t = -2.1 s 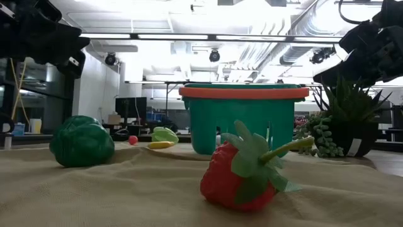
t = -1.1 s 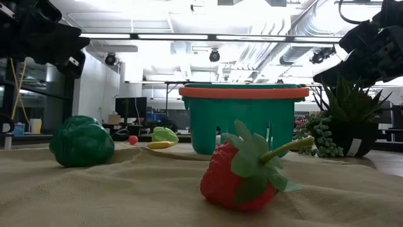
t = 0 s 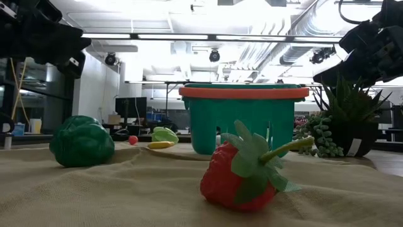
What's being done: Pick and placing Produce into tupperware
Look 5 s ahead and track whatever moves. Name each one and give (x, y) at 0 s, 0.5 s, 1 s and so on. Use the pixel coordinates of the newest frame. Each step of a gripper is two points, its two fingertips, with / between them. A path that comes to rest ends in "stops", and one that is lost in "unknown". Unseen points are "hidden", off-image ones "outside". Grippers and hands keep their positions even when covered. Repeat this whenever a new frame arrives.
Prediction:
robot's left gripper: (90, 43)/(83, 36) (88, 44)/(85, 33) (92, 46)/(90, 36) (99, 48)/(97, 38) (100, 48)/(98, 39) (100, 48)/(98, 39) (100, 48)/(98, 39) (98, 47)/(97, 38) (96, 47)/(95, 37) (96, 47)/(95, 37) (93, 46)/(91, 36)
robot's right gripper: (313, 81)/(313, 81) (311, 73)/(311, 73) (302, 76)/(302, 76) (316, 7)/(316, 8) outside/(310, 5) (287, 23)/(293, 28) (275, 62)/(283, 66) (265, 95)/(275, 98) (252, 98)/(266, 102) (249, 115)/(265, 118) (249, 122)/(265, 124)

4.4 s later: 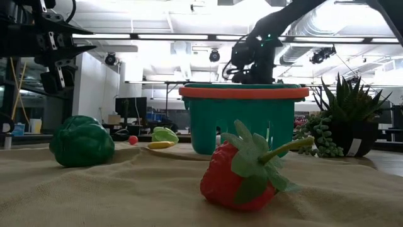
robot's left gripper: (96, 47)/(95, 37) (94, 46)/(92, 36) (93, 46)/(91, 36) (89, 45)/(87, 35) (92, 46)/(90, 36) (92, 46)/(89, 35) (90, 45)/(87, 35) stops
robot's right gripper: (249, 112)/(265, 115) (250, 122)/(267, 124) (247, 122)/(266, 124) (247, 122)/(268, 123) (253, 122)/(274, 122) (246, 123)/(267, 123) (248, 123)/(269, 123) (247, 132)/(269, 132) (247, 138)/(268, 137) stops

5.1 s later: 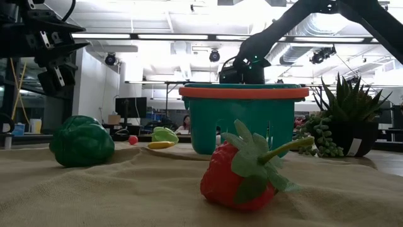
light green round fruit: hidden hidden hidden hidden (208, 41) (210, 32) (214, 16) (225, 37) (218, 28) hidden hidden
robot's right gripper: (247, 138)/(267, 137) (248, 138)/(266, 137) (246, 130)/(264, 131) (233, 109)/(250, 114) (201, 55)/(213, 69) (196, 6)/(202, 30) (211, 7)/(213, 33) (221, 31)/(225, 50) (216, 29)/(219, 41) (220, 62)/(220, 70) (224, 87)/(223, 93)

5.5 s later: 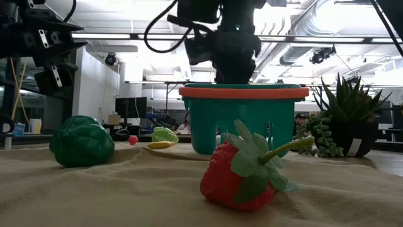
robot's left gripper: (86, 44)/(82, 33) (85, 44)/(82, 33) (85, 44)/(82, 33) (86, 44)/(82, 33) (86, 44)/(82, 33) (85, 44)/(82, 33) (86, 44)/(83, 34) (96, 1)/outside outside outside outside
robot's right gripper: (229, 113)/(227, 116) (232, 129)/(231, 129) (234, 133)/(233, 133) (235, 131)/(234, 132) (228, 98)/(231, 105) (214, 20)/(228, 32) (254, 14)/(270, 25) outside/(245, 6) (240, 9)/(252, 22) (234, 26)/(247, 37) (233, 29)/(244, 40)

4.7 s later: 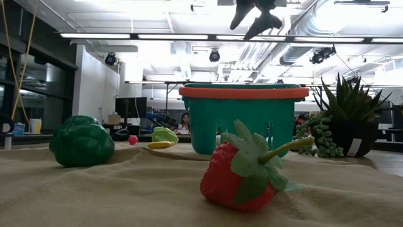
robot's left gripper: outside (128, 13)/(133, 7) (149, 48)/(154, 43) (150, 73)/(155, 70) (157, 80)/(162, 77) (159, 84)/(165, 80) (159, 98)/(166, 94) (158, 104)/(169, 99) (159, 119)/(169, 115) (158, 127)/(168, 124) (164, 130)/(174, 127)
robot's right gripper: (231, 30)/(243, 41) (234, 29)/(243, 41) (242, 27)/(249, 39) (249, 29)/(257, 40) (249, 29)/(257, 40) (252, 31)/(260, 41) stops

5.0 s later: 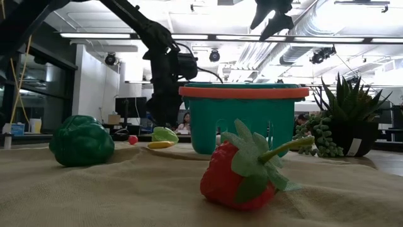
robot's left gripper: (164, 130)/(174, 127) (162, 136)/(172, 133) (163, 136)/(172, 134) (161, 138)/(170, 137) (162, 138)/(171, 137) (161, 138)/(170, 137) (159, 137)/(167, 138) stops

